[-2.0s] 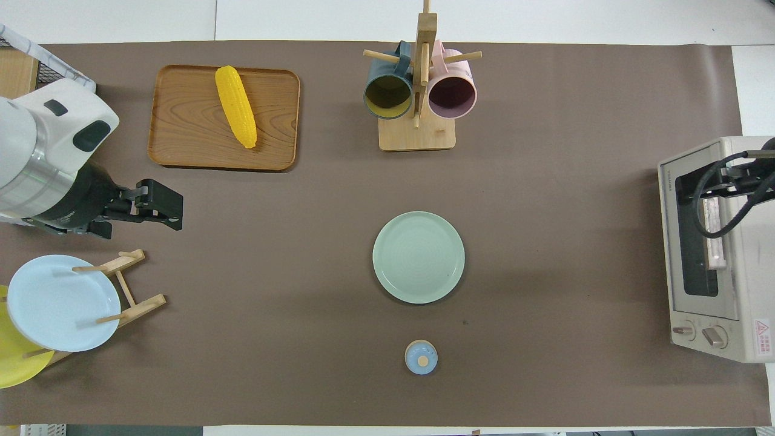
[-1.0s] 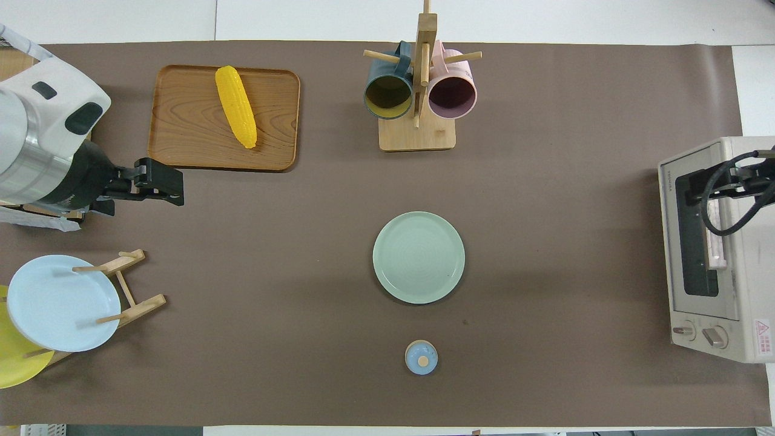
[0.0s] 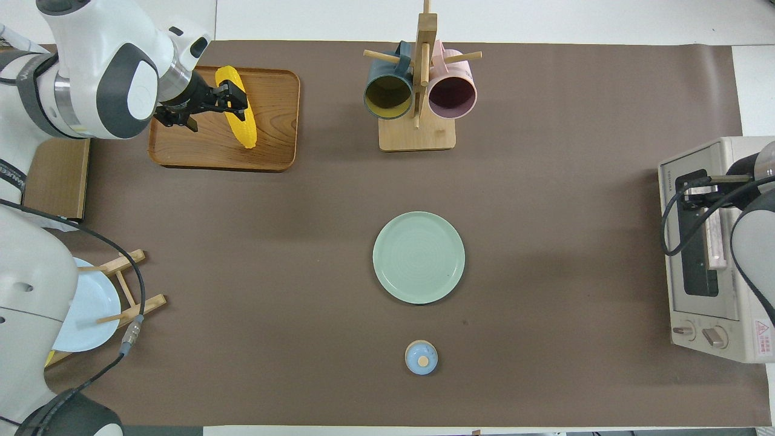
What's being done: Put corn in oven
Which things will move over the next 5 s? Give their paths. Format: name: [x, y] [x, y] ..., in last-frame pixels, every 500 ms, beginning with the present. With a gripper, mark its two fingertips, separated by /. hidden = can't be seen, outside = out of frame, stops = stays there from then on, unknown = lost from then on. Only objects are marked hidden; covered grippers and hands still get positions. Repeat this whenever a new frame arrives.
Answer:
yellow corn cob: [236, 107] [236, 107] [236, 107] [236, 107] [235, 107] [233, 104] [245, 132] [320, 228] [403, 291] [424, 280] [428, 270]
toaster oven door with glass window: [699, 231] [699, 231] [699, 231] [699, 231] [698, 231] [685, 231] [660, 233] [642, 235] [633, 236] stops
robot's left gripper: [237, 113]/[194, 123] [241, 97]/[199, 107] [252, 103]/[211, 111] [253, 96]/[213, 104] [249, 98]/[215, 105] [245, 98]/[222, 103] [243, 102]/[215, 111] [337, 220]/[305, 229] [416, 273]/[387, 279] [436, 266]/[410, 270] [441, 255]/[416, 259]
robot's right gripper: [689, 202]/[689, 202] [707, 222]/[706, 222] [722, 226]/[721, 226] [724, 226]/[724, 226] [722, 226]/[721, 226] [698, 226]/[698, 225] [642, 226]/[642, 226] [604, 227]/[604, 227] [588, 229]/[587, 229] [582, 230]/[582, 230] [580, 230]/[580, 230]

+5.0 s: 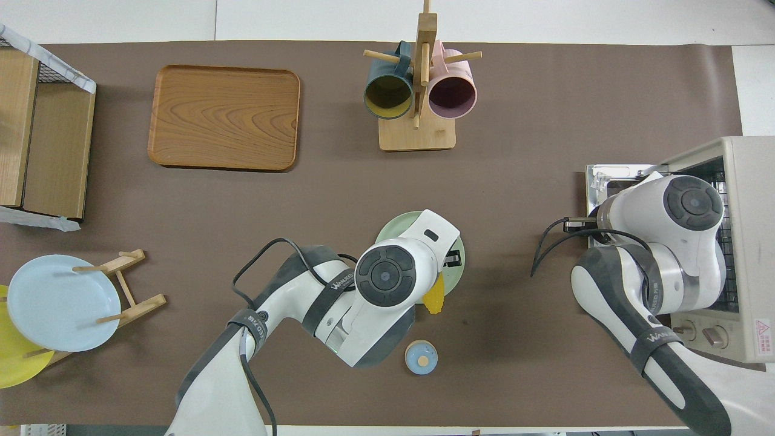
yellow corn cob: [429, 269] [425, 265] [418, 260] [418, 260] [418, 260] [418, 260] [418, 260] [418, 260] [418, 260] [419, 260] [449, 251]
light green plate: [419, 257] [419, 257] [419, 257] [419, 257] [419, 257] [419, 257] [419, 257] [419, 257] [419, 257] [419, 256] [450, 250]
robot's left gripper: [441, 254]/[415, 259] [441, 251]/[411, 255] [420, 228]/[374, 238] [265, 189]/[209, 206] [175, 212]/[113, 223] [166, 229]/[102, 240] [147, 215]/[80, 226] [152, 213]/[85, 223] [147, 203]/[80, 213] stops
robot's right gripper: [580, 230]/[580, 230] [582, 231]/[571, 230] [584, 232]/[543, 230] [586, 233]/[542, 232] [539, 239]/[511, 241] [475, 215]/[459, 217] [375, 226]/[355, 229] [371, 245]/[352, 248] [380, 251]/[362, 255] [382, 259]/[372, 260] [397, 253]/[396, 253]

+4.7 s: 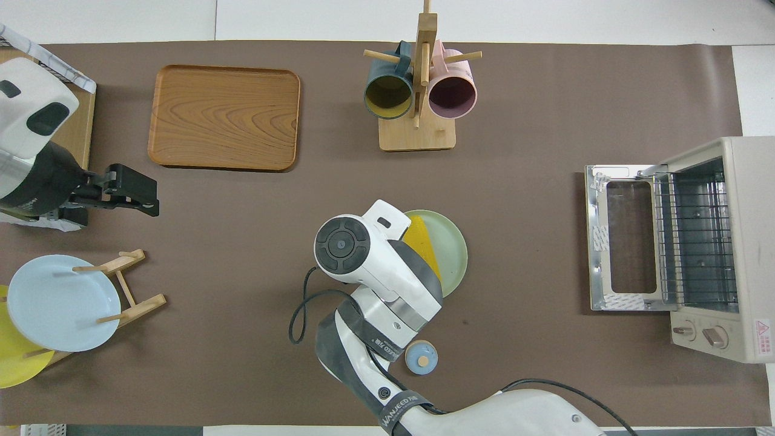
yellow corn cob: [423, 258] [468, 247] [544, 235] [639, 232] hidden hidden hidden hidden hidden [696, 234] [696, 234]
light green plate: [421, 256] [470, 247] [543, 236] [630, 232] hidden hidden hidden hidden hidden [699, 234] [699, 234]
robot's right gripper: [380, 261]/[379, 261] [418, 245]/[417, 245] [492, 228]/[491, 228] [581, 236]/[579, 236] [609, 240]/[608, 241] [627, 241]/[626, 241] [649, 243]/[647, 243] [656, 242]/[646, 245] [659, 228]/[641, 233] [617, 211]/[616, 211] [552, 220]/[552, 220]

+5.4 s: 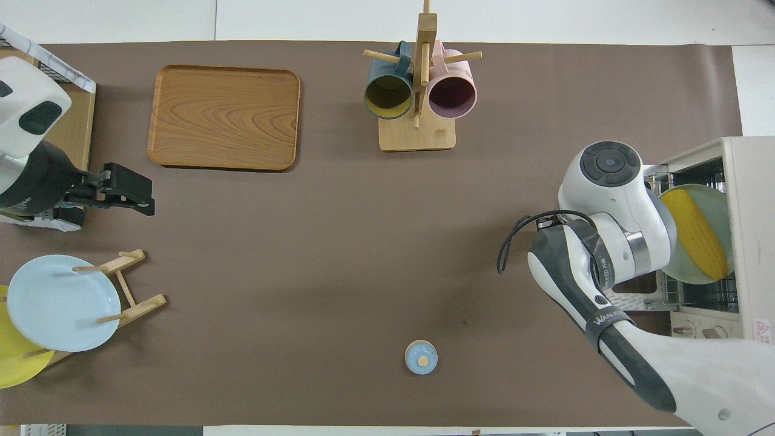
light green plate: [699, 234] [699, 234] [699, 234] hidden hidden hidden [733, 234] stops
toaster oven door with glass window: [630, 237] [630, 237] [630, 237] [661, 233] [693, 232] stops
robot's right gripper: [565, 233]/[564, 233] [570, 237]/[569, 237] [585, 240]/[584, 240] [643, 233]/[642, 233] [706, 232]/[706, 232] [725, 238]/[725, 238] [725, 222]/[712, 223] [745, 211]/[687, 210] [755, 203]/[690, 202] [753, 201]/[684, 203] outside/[710, 198]

